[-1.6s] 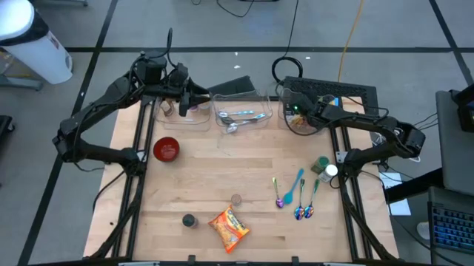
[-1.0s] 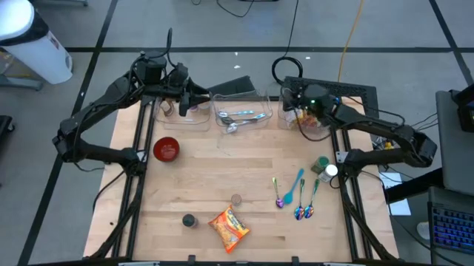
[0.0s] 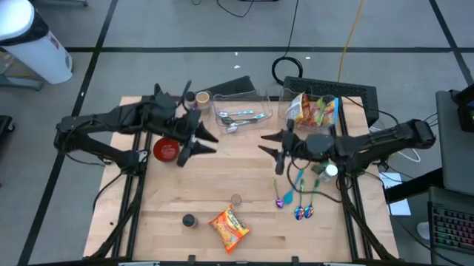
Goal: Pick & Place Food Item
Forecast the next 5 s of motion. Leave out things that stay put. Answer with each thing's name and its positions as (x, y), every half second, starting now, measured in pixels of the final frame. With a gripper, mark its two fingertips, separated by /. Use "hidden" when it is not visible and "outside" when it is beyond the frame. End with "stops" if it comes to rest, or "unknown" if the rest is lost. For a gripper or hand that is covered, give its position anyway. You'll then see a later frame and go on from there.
iridescent metal spoon: (311, 202) (311, 202) (311, 202) (311, 202) (311, 202) (311, 202) (309, 202) (304, 201) (299, 204) (288, 198) (277, 182)
iridescent metal spoon: (300, 202) (300, 202) (300, 202) (300, 202) (300, 202) (300, 202) (299, 202) (294, 201) (290, 202) stops
robot's left gripper: (219, 141)/(217, 151) (220, 148)/(220, 157) (234, 163)/(236, 172) (246, 176)/(248, 184) (246, 174)/(249, 182) (247, 171)/(249, 179) (247, 169)/(250, 177) (247, 169)/(250, 177) (247, 169)/(250, 177) (248, 160)/(251, 167) (252, 144)/(255, 152)
robot's right gripper: (259, 146)/(261, 138) (276, 156)/(277, 147) (307, 192)/(303, 184) (319, 207)/(314, 201) (316, 206)/(310, 201) (315, 204)/(310, 198) (311, 202)/(308, 198) (308, 201)/(308, 201) (300, 207)/(300, 207) (290, 204)/(290, 204) (277, 184)/(277, 184)

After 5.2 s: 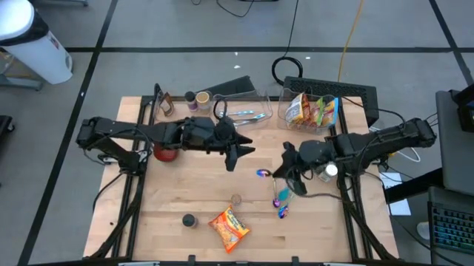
iridescent metal spoon: (273, 174) (263, 147) (252, 120) (246, 102) (242, 101) (240, 106) (240, 114) (240, 119) stops
robot's left gripper: (253, 141)/(255, 148) (234, 104)/(237, 113) (226, 104)/(228, 111) (215, 104)/(217, 112) (209, 103)/(211, 111) stops
robot's right gripper: (273, 177)/(273, 176) (262, 143)/(262, 143) (250, 118)/(250, 118) (249, 104)/(249, 104) (243, 102)/(243, 102) (242, 108)/(242, 108) (244, 117)/(244, 117) (243, 119)/(243, 117) (237, 116)/(237, 110) (230, 105)/(232, 100) (224, 128)/(225, 122)

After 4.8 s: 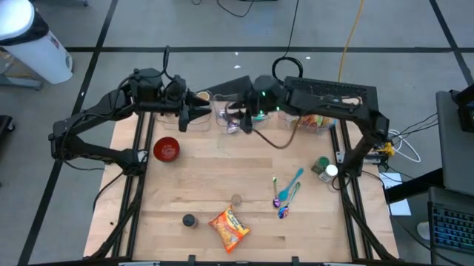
robot's left gripper: (210, 103)/(212, 111) (210, 102)/(212, 110) (210, 103)/(212, 110) (210, 103)/(212, 110) (210, 103)/(212, 110) (210, 102)/(212, 109) (212, 96)/(213, 103) (212, 91)/(213, 99) (214, 99)/(214, 107) (214, 101)/(214, 109) (223, 107)/(223, 114)
robot's right gripper: (227, 116)/(229, 110) (231, 141)/(232, 135) (257, 164)/(258, 157) (276, 176)/(276, 170) (275, 172)/(275, 165) (272, 177)/(270, 167) (283, 192)/(279, 183) (291, 193)/(286, 186) (292, 187)/(287, 180) (291, 187)/(288, 181) (290, 183)/(286, 177)

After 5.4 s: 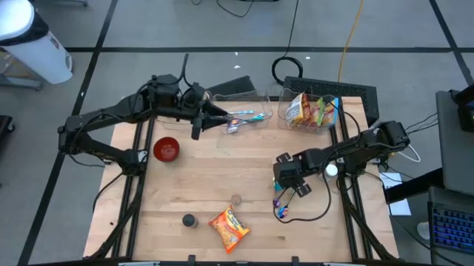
teal plastic spoon: (287, 180) (280, 175) (274, 171) (264, 159) (256, 132) (251, 113) (250, 110) (243, 106) (242, 110) (241, 114) (244, 116)
robot's left gripper: (228, 114)/(228, 121) (228, 114)/(228, 121) (229, 109)/(229, 116) (225, 106)/(224, 115) (209, 111)/(210, 119) (216, 114)/(218, 122) stops
robot's right gripper: (289, 183)/(286, 177) (291, 181)/(289, 177) (281, 179)/(281, 179) (267, 160)/(267, 160) (257, 134)/(257, 133) (251, 115)/(251, 114) (254, 111)/(254, 111) (244, 107)/(244, 107) (241, 105)/(241, 104) (241, 115)/(241, 114) (245, 120)/(245, 119)

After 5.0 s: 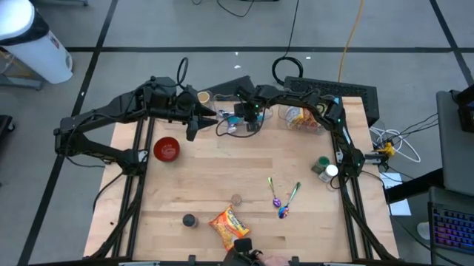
robot's left gripper: (216, 114)/(218, 121) (216, 114)/(218, 121) (216, 113)/(218, 121) (192, 90)/(192, 99) (164, 97)/(163, 105) (202, 122)/(200, 129) (208, 157)/(207, 165) (210, 156)/(209, 164) (209, 146)/(209, 154) (204, 138)/(204, 146) (215, 155)/(215, 164)
robot's right gripper: (245, 120)/(245, 119) (244, 117)/(244, 115) (241, 115)/(241, 109) (224, 93)/(226, 87) (236, 97)/(237, 90) (251, 146)/(252, 138) (262, 178)/(261, 170) (280, 178)/(280, 171) (307, 157)/(309, 150) (307, 153)/(311, 145) (280, 160)/(281, 151)

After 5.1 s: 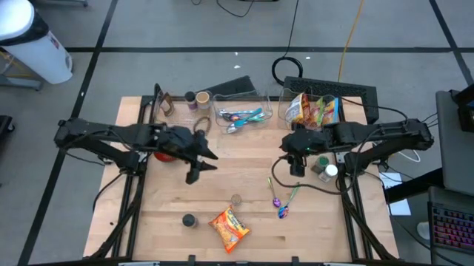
robot's left gripper: (218, 159)/(217, 168) (224, 161)/(224, 170) (242, 168)/(242, 178) (257, 187)/(258, 201) (247, 201)/(250, 215) (243, 191)/(246, 204) (235, 193)/(239, 205) (235, 192)/(241, 203) (232, 192)/(238, 203) (233, 195)/(238, 205) (237, 195)/(242, 205)
robot's right gripper: (279, 158)/(280, 149) (282, 156)/(282, 148) (297, 159)/(298, 151) (304, 166)/(303, 158) (297, 184)/(296, 176) (292, 181)/(291, 173) (293, 181)/(293, 173) stops

